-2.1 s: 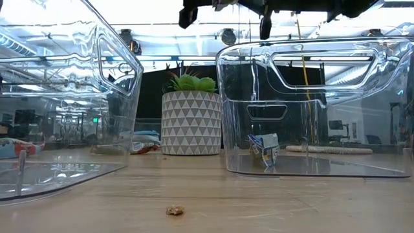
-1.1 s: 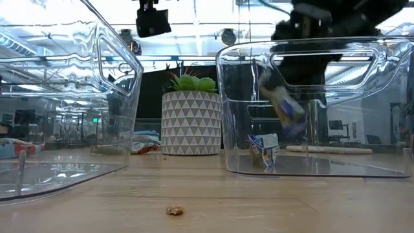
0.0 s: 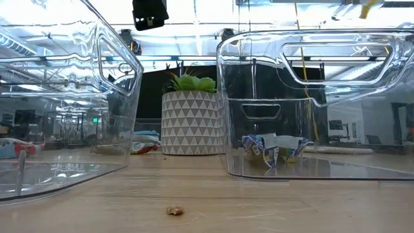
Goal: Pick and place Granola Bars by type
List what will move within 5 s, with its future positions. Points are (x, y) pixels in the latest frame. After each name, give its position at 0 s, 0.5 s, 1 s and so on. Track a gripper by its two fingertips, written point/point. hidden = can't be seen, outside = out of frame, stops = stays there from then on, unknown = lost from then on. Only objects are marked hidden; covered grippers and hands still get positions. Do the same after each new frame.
purple and green granola bar: hidden hidden hidden (331, 12) (295, 49) (284, 112) (311, 150) (327, 150) stops
red and blue granola bar: (16, 148) (16, 148) (16, 148) (16, 148) (16, 148) (16, 148) (16, 148) (36, 92) (39, 25) (13, 10) hidden
robot's left gripper: (164, 16)/outside (166, 20)/outside (165, 19)/outside (135, 44)/(138, 23) (85, 81)/(88, 69) (4, 126)/(17, 123) outside/(8, 151) (55, 113)/(55, 113) (44, 23)/(44, 23) outside outside
robot's right gripper: outside outside outside outside (267, 45)/(267, 46) (275, 102)/(273, 105) (291, 23)/(274, 60) outside/(322, 8) outside outside outside

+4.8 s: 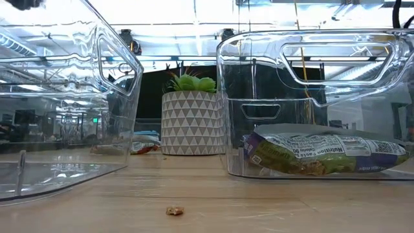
red and blue granola bar: hidden hidden hidden hidden (141, 7) (111, 34) (83, 83) (8, 149) (8, 149) (14, 152) (23, 157)
red and green granola bar: (124, 148) (124, 148) (124, 148) (124, 148) (124, 148) (124, 148) (120, 148) (107, 148) (107, 148) (107, 149) (103, 118)
robot's left gripper: outside outside (102, 29)/(108, 18) (111, 102)/(116, 102) (109, 136)/(114, 136) (119, 137)/(124, 136) (119, 146)/(124, 145) (100, 146)/(104, 147) (101, 149)/(105, 149) (104, 144)/(111, 142) (101, 155)/(103, 155)
robot's right gripper: outside outside outside outside outside (93, 18)/(93, 18) (88, 45)/(90, 56) outside/(95, 29) (102, 0)/(101, 34) (103, 5)/(103, 38) (116, 8)/(115, 42)

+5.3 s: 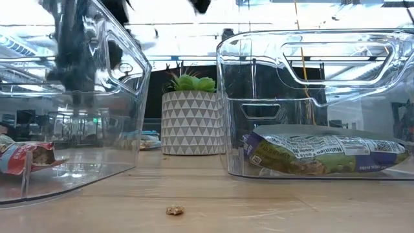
red and green granola bar: (97, 70) (74, 10) (48, 57) (70, 134) (75, 149) stops
robot's left gripper: (91, 113)/(91, 113) (60, 19)/(60, 19) (14, 67)/(13, 66) (44, 97)/(33, 83) (75, 41)/(64, 6) outside outside (79, 9)/outside (70, 17)/(53, 1) (67, 2)/outside outside
robot's right gripper: outside outside outside/(277, 5) outside outside outside (339, 1)/(324, 19) (348, 0)/(331, 18) outside/(335, 16) outside/(338, 11) (333, 9)/(323, 24)

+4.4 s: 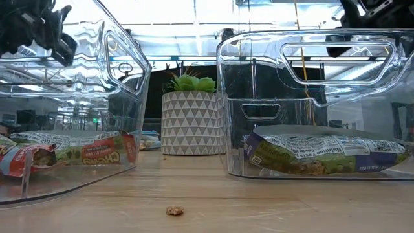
robot's left gripper: (69, 6)/outside outside outside outside (68, 5)/outside (74, 41)/(60, 30) (74, 37)/(61, 26) stops
robot's right gripper: outside/(340, 7) (337, 5)/(325, 20) (334, 15)/(325, 28) (335, 19)/(327, 31) (332, 39)/(325, 50) (331, 68)/(326, 78) stops

